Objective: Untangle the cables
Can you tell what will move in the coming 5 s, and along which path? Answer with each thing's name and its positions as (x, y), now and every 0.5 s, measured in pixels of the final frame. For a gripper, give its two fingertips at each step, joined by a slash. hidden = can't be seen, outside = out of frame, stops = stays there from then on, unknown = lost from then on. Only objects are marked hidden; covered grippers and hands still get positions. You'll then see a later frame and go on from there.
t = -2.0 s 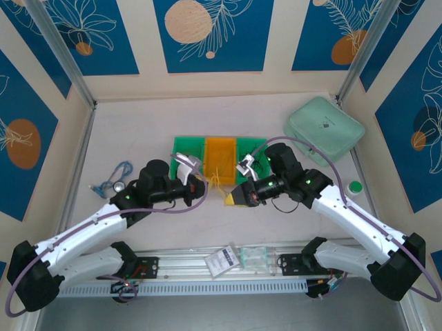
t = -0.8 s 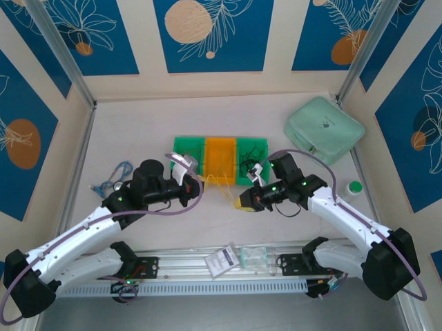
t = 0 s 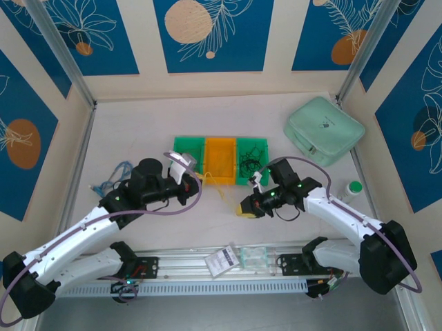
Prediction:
thin yellow cable: (212, 183) (210, 179) (214, 175) (217, 165) stops
thin yellow cable: (229, 200) (230, 206) (249, 182) (255, 175) (255, 173) (253, 173) (254, 172) (251, 172) (238, 171) (223, 163) (218, 158)
robot's left gripper: (205, 179)/(205, 179) (204, 174)/(205, 175) (208, 170)/(209, 170) (214, 158)/(214, 158) (217, 142)/(218, 142) (214, 149)/(214, 149) (211, 148)/(215, 150) (206, 145)/(212, 148) (180, 155)/(191, 158) (160, 167)/(172, 170) (158, 171)/(171, 175)
robot's right gripper: (238, 213)/(238, 213) (239, 219)/(239, 219) (258, 198)/(258, 198) (264, 195)/(264, 195) (262, 193)/(262, 193) (261, 192)/(261, 192) (261, 190)/(262, 190) (263, 192)/(263, 192) (253, 188)/(253, 188) (229, 177)/(229, 177) (221, 167)/(221, 167)

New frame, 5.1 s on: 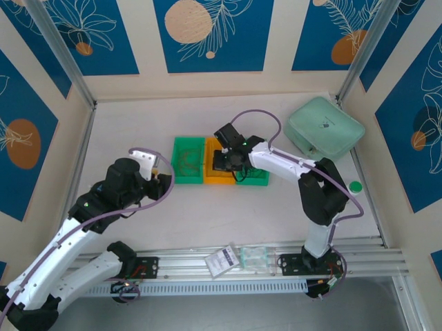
robot's left gripper: (157, 172)/(171, 176) (157, 173)/(170, 177) (156, 173)/(170, 177) (156, 173)/(170, 177) (154, 173)/(172, 178) (139, 158)/(167, 164) (127, 159)/(153, 162) (134, 157)/(159, 160) (130, 161)/(154, 162) (129, 157)/(153, 157) (129, 157)/(153, 158)
robot's right gripper: (220, 166)/(220, 166) (218, 169)/(218, 169) (213, 170)/(215, 170) (214, 167)/(216, 168) (248, 162)/(252, 162) (276, 170)/(280, 170) (272, 172)/(277, 172) (279, 172)/(284, 172) (292, 171)/(298, 172) (301, 165)/(308, 166) (295, 161)/(302, 162)

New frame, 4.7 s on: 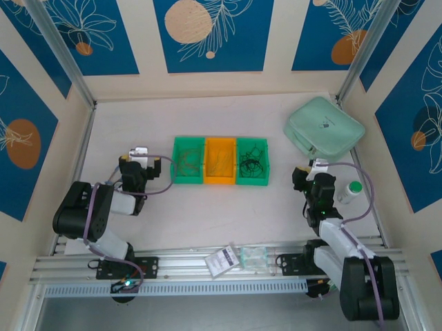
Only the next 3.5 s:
robot's right gripper: (299, 168)/(306, 169) (292, 160)/(298, 160) (288, 150)/(295, 150) (282, 152)/(301, 152) stops

